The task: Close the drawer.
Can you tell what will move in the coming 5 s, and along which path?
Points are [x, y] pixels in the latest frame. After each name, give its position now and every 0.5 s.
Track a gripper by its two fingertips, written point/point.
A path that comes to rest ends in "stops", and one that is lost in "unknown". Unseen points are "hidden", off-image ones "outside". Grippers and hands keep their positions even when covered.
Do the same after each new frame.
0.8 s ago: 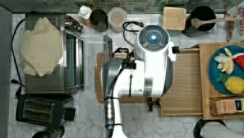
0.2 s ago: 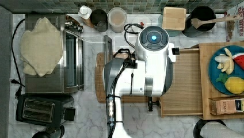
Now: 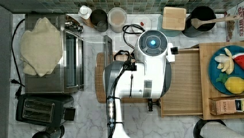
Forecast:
wooden drawer with black handle: [180, 82] [180, 82] [180, 82] [180, 82] [180, 82] [181, 82] [182, 82] [189, 82] [204, 82] [214, 81] [216, 81]
gripper: [145, 65]/[143, 63] [144, 74]/[140, 72] [143, 73]/[139, 73] [140, 76]/[137, 75] [141, 80]/[138, 80] [141, 80]/[138, 80] [147, 83]/[144, 83] [153, 81]/[149, 81] [168, 78]/[165, 78] [187, 76]/[184, 77] [187, 77]/[184, 77]

